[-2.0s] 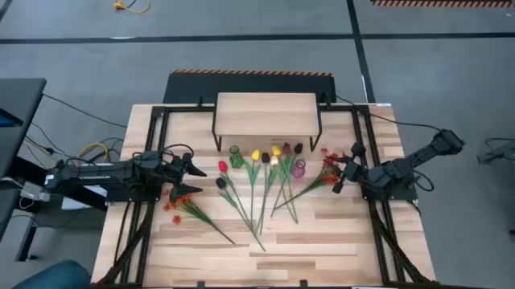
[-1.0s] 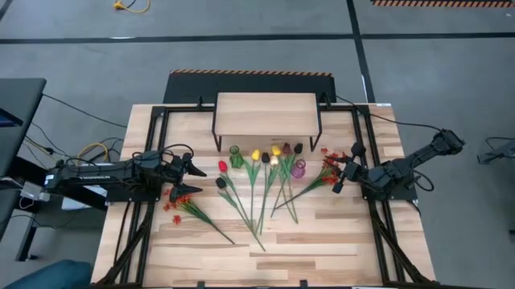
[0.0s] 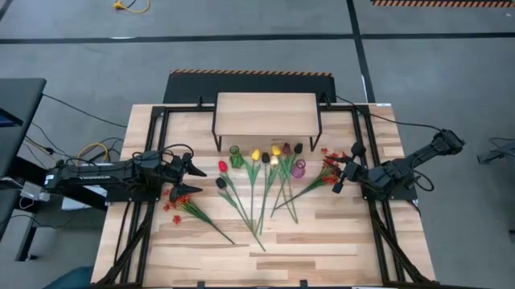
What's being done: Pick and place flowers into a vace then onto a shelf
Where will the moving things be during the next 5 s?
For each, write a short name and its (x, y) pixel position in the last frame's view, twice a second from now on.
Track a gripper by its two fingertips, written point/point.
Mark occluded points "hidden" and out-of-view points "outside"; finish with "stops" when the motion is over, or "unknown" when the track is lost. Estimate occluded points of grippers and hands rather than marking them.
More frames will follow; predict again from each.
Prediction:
robot's left gripper: (207, 176)/(203, 189) (207, 176)/(203, 189) (207, 176)/(203, 189) (207, 176)/(203, 190) (207, 176)/(203, 189) (207, 176)/(203, 189) (207, 176)/(203, 189) (207, 176)/(203, 189) (207, 174)/(204, 188) (207, 173)/(203, 187) (201, 180)/(192, 195)
robot's right gripper: (324, 159)/(325, 157) (324, 159)/(325, 157) (324, 159)/(325, 157) (324, 159)/(325, 157) (324, 159)/(325, 157) (324, 159)/(325, 157) (324, 159)/(325, 157) (324, 158)/(325, 156) (322, 162)/(323, 159) (319, 175)/(319, 172) (308, 191)/(308, 188)

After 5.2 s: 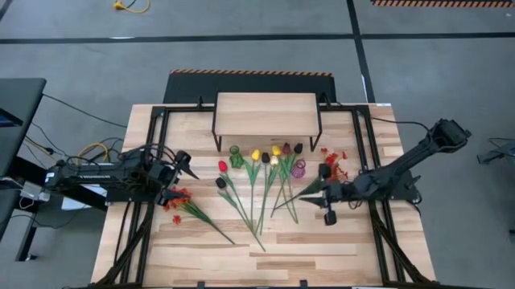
robot's left gripper: (198, 179)/(190, 196) (198, 181)/(190, 197) (198, 179)/(189, 195) (205, 181)/(198, 198) (207, 181)/(200, 197) (206, 188)/(196, 202) (202, 201)/(191, 215) (206, 205)/(199, 221) stops
robot's right gripper: (299, 198)/(298, 195) (277, 197)/(277, 193) (250, 187)/(251, 184) (249, 191)/(250, 188) (239, 194)/(239, 191) (232, 197)/(234, 192) (235, 206)/(238, 200) (236, 209)/(238, 203) (235, 202)/(237, 196) (240, 207)/(241, 201) (239, 202)/(240, 196)

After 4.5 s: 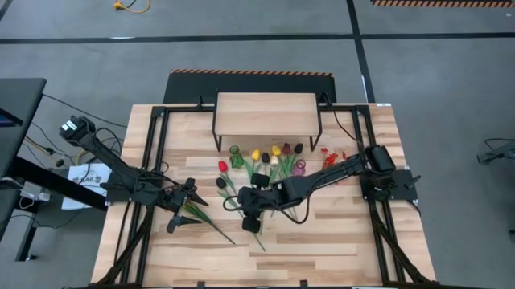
robot's right gripper: (240, 207)/(241, 201) (239, 202)/(240, 196) (232, 210)/(233, 204) (231, 207)/(233, 201) (231, 208)/(232, 202) (231, 202)/(232, 196) (233, 205)/(234, 199) (233, 204)/(234, 201) (232, 205)/(232, 205) (227, 206)/(227, 206) (232, 194)/(232, 194)

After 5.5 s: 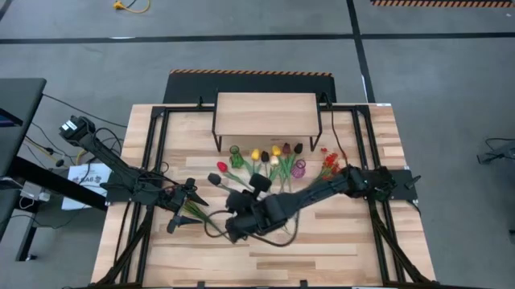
black tulip: (245, 201) (233, 218) (211, 230) (201, 235) (225, 212) (249, 190) (259, 166) (246, 144) (235, 130) (229, 123) (226, 120)
robot's left gripper: (209, 206)/(203, 222) (209, 206)/(203, 222) (208, 207)/(202, 223) (208, 206)/(203, 222) (208, 206)/(203, 222) (209, 204)/(204, 220) (210, 199)/(206, 215) (210, 199)/(206, 215) (210, 185)/(209, 202) (210, 180)/(211, 196) (210, 181)/(211, 198)
robot's right gripper: (237, 194)/(237, 194) (229, 207)/(229, 207) (203, 229)/(203, 229) (200, 238)/(200, 238) (219, 228)/(219, 228) (268, 207)/(268, 206) (256, 159)/(256, 159) (241, 139)/(241, 139) (238, 120)/(238, 120) (227, 114)/(227, 114) (225, 115)/(225, 115)

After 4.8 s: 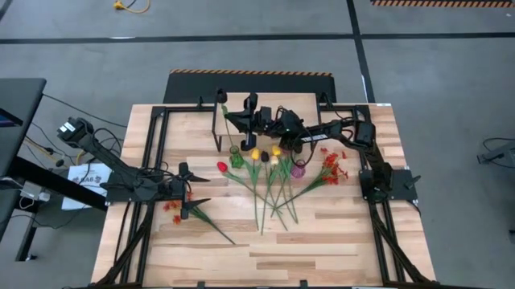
black tulip: (226, 118) (225, 123) (220, 134) (218, 137) stops
robot's right gripper: (226, 114)/(226, 114) (224, 117)/(224, 116) (220, 129)/(220, 121) (242, 148)/(235, 139) (230, 186)/(224, 181) (229, 187)/(228, 182) (236, 181)/(237, 175) (238, 181)/(239, 175) (239, 186)/(241, 181) stops

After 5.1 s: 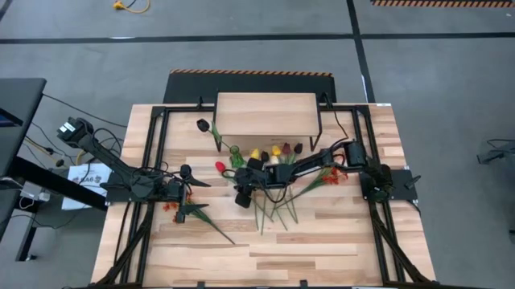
red tulip: (242, 189) (243, 188) (243, 190) (237, 183) (236, 174) (244, 168) (259, 155) (244, 140) (232, 118) (228, 116) (228, 116)
robot's right gripper: (238, 188)/(239, 183) (238, 186)/(239, 184) (237, 187)/(237, 187) (230, 180)/(230, 180) (231, 170)/(231, 170) (223, 169)/(223, 169) (269, 150)/(269, 150) (238, 131)/(238, 131) (229, 113)/(229, 113) (226, 109)/(226, 109) (225, 110)/(226, 110)

